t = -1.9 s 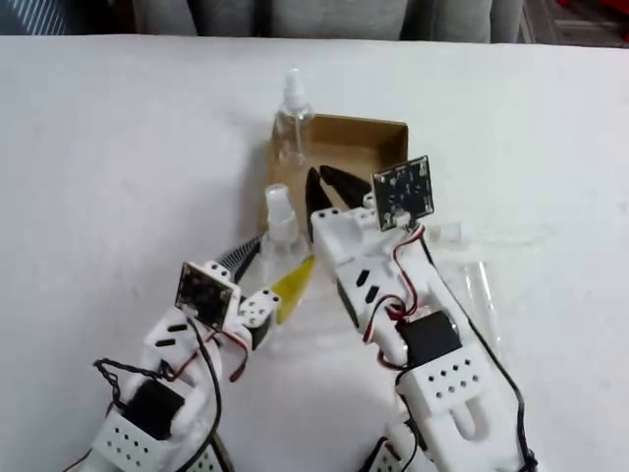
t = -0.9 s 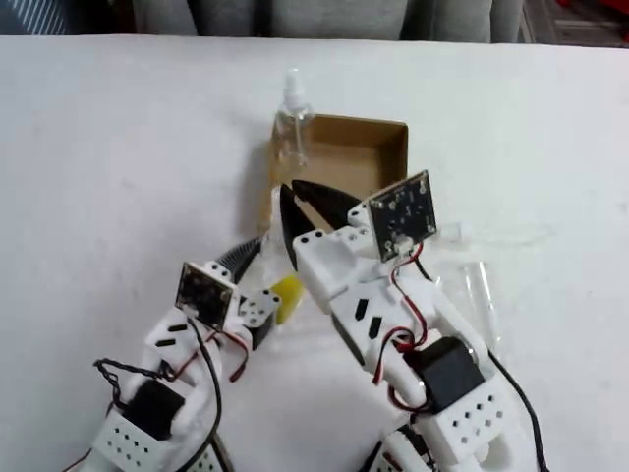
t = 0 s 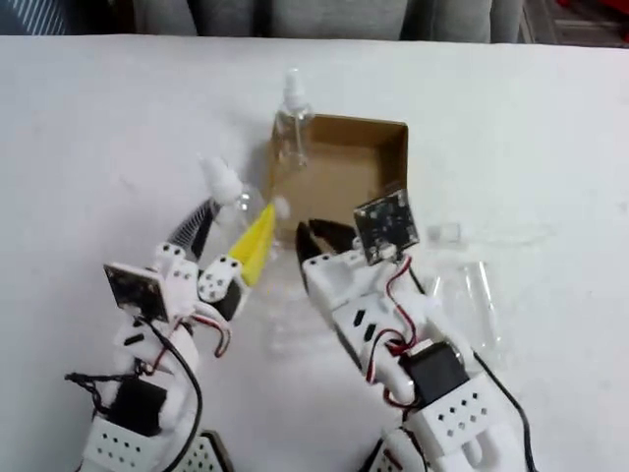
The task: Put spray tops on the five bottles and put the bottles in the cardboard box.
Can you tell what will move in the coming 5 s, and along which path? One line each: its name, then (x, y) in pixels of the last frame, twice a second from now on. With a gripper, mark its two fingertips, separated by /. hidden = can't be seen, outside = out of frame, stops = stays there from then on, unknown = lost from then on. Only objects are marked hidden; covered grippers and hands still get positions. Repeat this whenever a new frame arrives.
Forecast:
clear bottle with white spray top: (244, 208) (257, 165) (253, 176) (251, 194) (254, 201) (260, 195) (269, 173) (278, 151) (286, 152) stops
left gripper: (213, 198)/(274, 203) (233, 152)/(287, 159) (231, 166)/(285, 173) (226, 186)/(285, 194) (223, 192)/(286, 198) (229, 184)/(291, 189) (246, 161)/(301, 166) (263, 138)/(311, 144) (271, 141)/(317, 147) stops
right gripper: (302, 221)/(310, 219) (269, 259)/(276, 255) (254, 262)/(261, 255) (252, 268)/(260, 258) (259, 270)/(266, 261) (286, 267)/(292, 260) (341, 258)/(347, 255) (395, 250)/(402, 250) stops

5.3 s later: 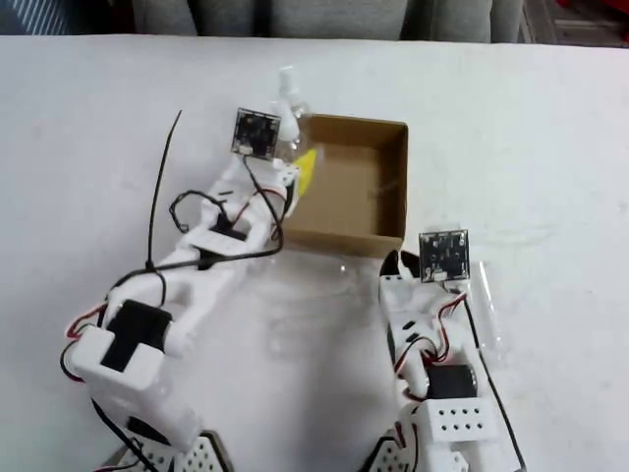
left gripper: (272, 142)/(316, 148) (274, 142)/(317, 149) (275, 142)/(318, 148) (274, 142)/(318, 148) (272, 142)/(319, 151) (263, 146)/(321, 161) (256, 153)/(317, 169) (250, 161)/(311, 176) (238, 176)/(299, 189) (218, 200)/(280, 211) (204, 225)/(268, 233)
right gripper: (395, 250)/(402, 250) (395, 250)/(402, 250) (395, 250)/(402, 250) (395, 250)/(402, 250) (395, 250)/(402, 250) (395, 250)/(402, 250) (395, 250)/(402, 250) (395, 250)/(402, 250) (396, 250)/(403, 250) (401, 250)/(407, 251) (418, 253)/(425, 255)

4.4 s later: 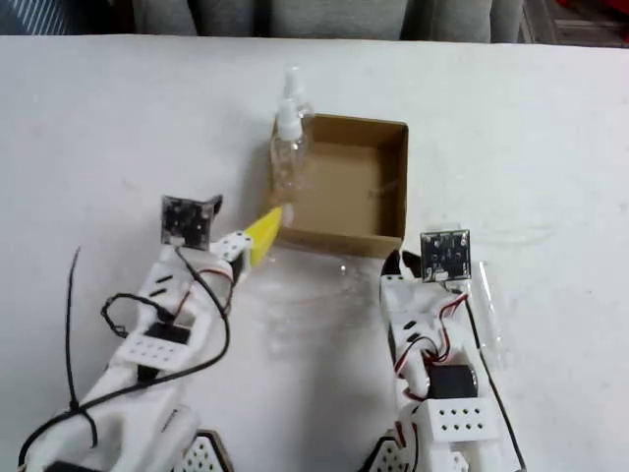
clear plastic bottle: (324, 323) (324, 323) (324, 323) (324, 323) (324, 323) (324, 323) (326, 320) (328, 317) (309, 311) (258, 299) (207, 287)
left gripper: (221, 195)/(282, 206) (207, 220)/(270, 229) (189, 227)/(259, 236) (197, 205)/(209, 207) (337, 286)/(340, 303) (336, 291)/(332, 321) (341, 291)/(339, 328) (347, 291)/(345, 335) (324, 290)/(328, 335) (260, 288)/(275, 325) (197, 285)/(223, 316)
right gripper: (397, 250)/(404, 250) (415, 253)/(422, 254) (431, 255)/(438, 257) (446, 269)/(454, 272) (494, 264)/(501, 268) (514, 264)/(520, 268) stops

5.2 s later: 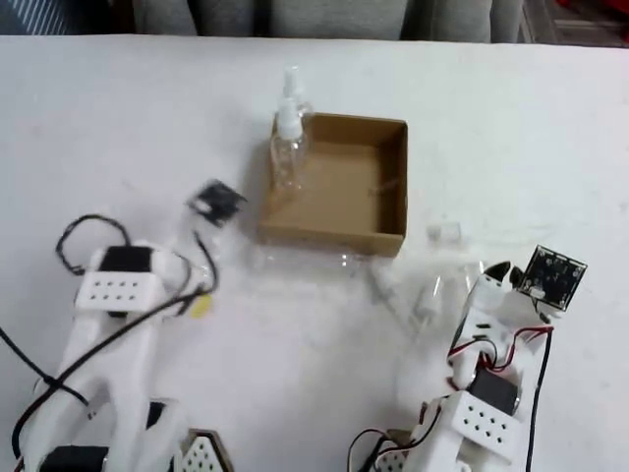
clear plastic bottle: (187, 282) (193, 284) (199, 286) (196, 291) (196, 291) (196, 291) (197, 291) (197, 292) (189, 290) (192, 292) (194, 293)
left gripper: (171, 284)/(201, 312) (170, 284)/(217, 301) (168, 283)/(233, 291) (151, 250)/(226, 260) (159, 264)/(232, 277) (165, 267)/(236, 278) (175, 269)/(238, 279) (182, 269)/(232, 279) (174, 269)/(223, 277) (173, 268)/(231, 277) (174, 273)/(233, 284)
right gripper: (510, 262)/(516, 265) (506, 261)/(513, 265) (502, 261)/(509, 265) (502, 261)/(509, 265) (502, 261)/(509, 265) (502, 261)/(509, 265) (502, 261)/(509, 265) (502, 261)/(509, 265) (502, 261)/(509, 265) (502, 261)/(509, 265) (492, 262)/(498, 265)

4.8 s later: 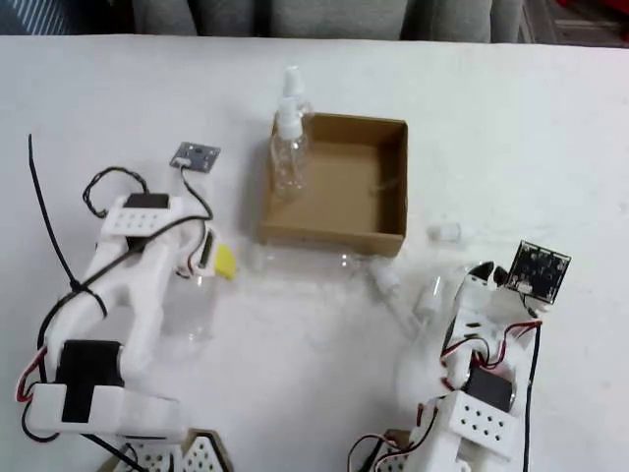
clear plastic bottle: (194, 293) (194, 293) (188, 292) (185, 286) (182, 279) stops
left gripper: (174, 269)/(233, 279) (173, 277)/(232, 290) (174, 277)/(221, 288) (170, 271)/(217, 281) (166, 264)/(214, 274) (164, 261)/(211, 269) stops
right gripper: (492, 262)/(498, 265) (492, 262)/(498, 265) (492, 262)/(498, 265) (456, 273)/(469, 271) (419, 285)/(440, 277) (390, 292)/(417, 279) (373, 293)/(404, 276) (364, 292)/(400, 274) (365, 290)/(399, 273) (368, 288)/(398, 273) (370, 286)/(397, 273)

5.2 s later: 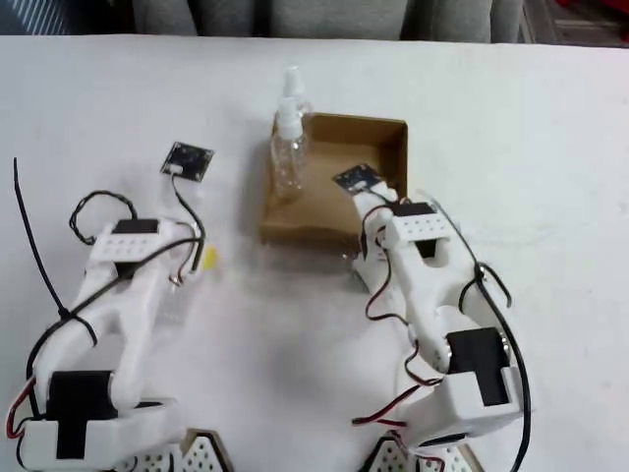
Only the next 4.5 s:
clear plastic bottle: (181, 275) (177, 246) (210, 232) (240, 244) (252, 256) (264, 269) (268, 275) stops
white spray top with tube: hidden hidden hidden hidden hidden (333, 150) (324, 156) (308, 164) (299, 181) (281, 206)
left gripper: (164, 261)/(211, 268) (160, 231)/(213, 239) (190, 210)/(248, 218) (221, 215)/(280, 226) (236, 225)/(293, 240) (252, 234)/(307, 254) (258, 238)/(312, 261) (258, 238)/(310, 263) (258, 238)/(306, 270) (257, 239)/(299, 280)
right gripper: (371, 285)/(396, 272) (395, 291)/(422, 278) (401, 279)/(433, 267) (382, 241)/(420, 232) (354, 192)/(397, 185) (326, 143)/(374, 139) (305, 129)/(352, 125) (288, 139)/(331, 133) (280, 159)/(318, 153) (262, 189)/(297, 180)

